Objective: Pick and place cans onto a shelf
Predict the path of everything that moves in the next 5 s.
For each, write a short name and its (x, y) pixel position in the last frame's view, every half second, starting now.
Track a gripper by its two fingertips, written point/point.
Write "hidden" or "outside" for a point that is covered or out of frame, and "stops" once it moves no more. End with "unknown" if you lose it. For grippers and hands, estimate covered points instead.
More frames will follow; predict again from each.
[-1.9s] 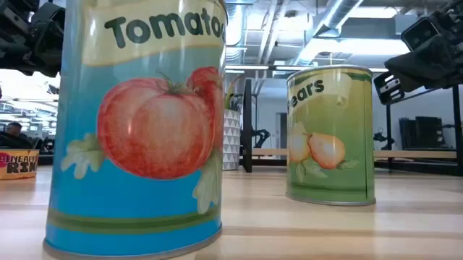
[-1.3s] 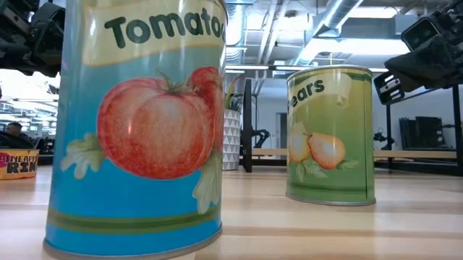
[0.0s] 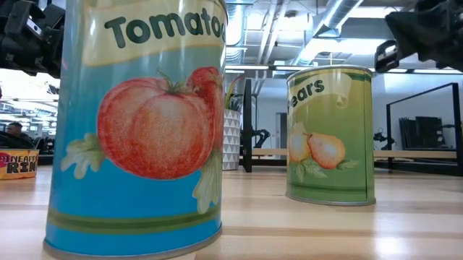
robot's left gripper: (116, 67)/(112, 62) (122, 40)/(119, 35) outside outside (179, 13)/(180, 11) (207, 52)/(209, 52) (192, 41)/(192, 39) (144, 74)/(145, 74) (111, 97)/(114, 98) stops
robot's right gripper: (392, 11)/(386, 15) (367, 21)/(364, 24) outside outside outside (366, 1)/(363, 4) (365, 3)/(362, 7) outside outside (344, 4)/(339, 11) outside

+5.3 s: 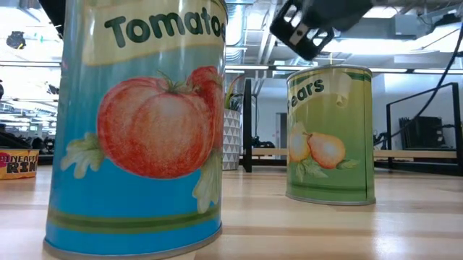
green pears can: (331, 135) (315, 138) (299, 140) (292, 142) (292, 142) (290, 141) (294, 133) (289, 118) (280, 112) (273, 122) (270, 126)
robot's right gripper: (322, 17)/(313, 29) (306, 91)/(305, 92) (296, 70)/(293, 72) (297, 83)/(288, 90) (311, 96)/(303, 101) (308, 101)/(303, 105) (301, 102)/(301, 102) (289, 70)/(289, 70) (279, 94)/(279, 94) (267, 99)/(267, 99) (267, 107)/(267, 107)

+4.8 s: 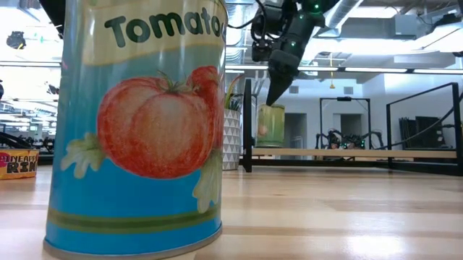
robot's left gripper: (112, 97)/(115, 98) (112, 97)/(115, 98) (112, 97)/(115, 99) (110, 101)/(112, 102) (110, 101)/(112, 102) (110, 101)/(112, 102) (110, 101)/(112, 102) (110, 101)/(112, 102) (112, 101)/(115, 101) (123, 112)/(125, 114) (102, 134)/(104, 136)
robot's right gripper: (267, 105)/(267, 105) (266, 107)/(266, 107) (264, 105)/(264, 105) (264, 67)/(264, 69) (260, 56)/(261, 59) (281, 62)/(283, 65) (306, 47)/(307, 51) (313, 43)/(311, 46) (351, 80)/(348, 79) (344, 95)/(344, 90) (345, 96)/(345, 91)

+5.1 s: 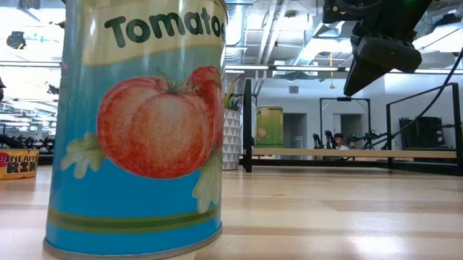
small orange patterned pot: hidden hidden hidden hidden (219, 112) (255, 133) (291, 154) (298, 158) stops
robot's left gripper: (97, 135)/(99, 136) (88, 144)/(89, 146) (93, 140)/(93, 140) (140, 100)/(140, 100) (222, 87)/(222, 87) (275, 131)/(275, 131) (297, 136)/(297, 138) (260, 108)/(257, 111) (159, 63)/(151, 62) outside outside
robot's right gripper: (346, 96)/(346, 91) (346, 96)/(346, 91) (352, 95)/(352, 89) (381, 83)/(382, 77) (387, 66)/(388, 63) (398, 63)/(398, 60) (409, 59)/(409, 57) (414, 58)/(412, 55) (406, 58)/(406, 56) (377, 82)/(380, 79) (368, 87)/(371, 83)

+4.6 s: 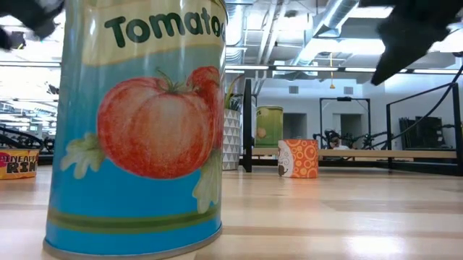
orange green beans can: hidden hidden hidden hidden (243, 136) (242, 136) (242, 136) (290, 136) (348, 136) (360, 136) (360, 136)
yellow pineapple rings can: (15, 164) (15, 164) (15, 164) (26, 164) hidden hidden hidden hidden hidden hidden hidden
robot's left gripper: outside outside outside outside (48, 146)/(48, 146) (154, 132)/(154, 132) (189, 137)/(189, 137) (281, 115)/(281, 115) (177, 120)/(177, 120) (145, 111)/(145, 111) (131, 112)/(131, 112)
robot's right gripper: (372, 84)/(375, 81) (369, 86)/(371, 82) (370, 86)/(372, 82) (370, 86)/(372, 82) (372, 85)/(374, 81) (373, 85)/(375, 81) (374, 85)/(376, 80) (377, 83)/(379, 79) (374, 71)/(375, 69) (333, 68)/(333, 72) (346, 42)/(339, 53)

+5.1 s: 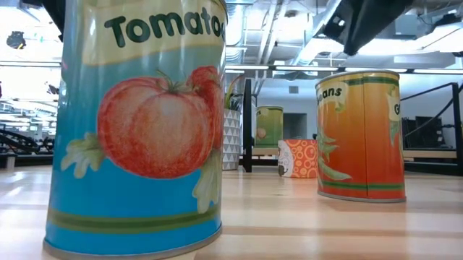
orange green beans can: (360, 136) (365, 135) (369, 135) (372, 135) (374, 135) (375, 134) (374, 131) (350, 110) (321, 104) (308, 109) (304, 109)
robot's right gripper: (353, 46)/(344, 57) (340, 87)/(334, 94) (346, 82)/(337, 90) (340, 84)/(333, 91) (354, 82)/(344, 90) (361, 91)/(352, 99) (352, 95)/(352, 95) (332, 72)/(332, 72) (313, 84)/(313, 84) (302, 77)/(302, 77) (306, 87)/(306, 87)

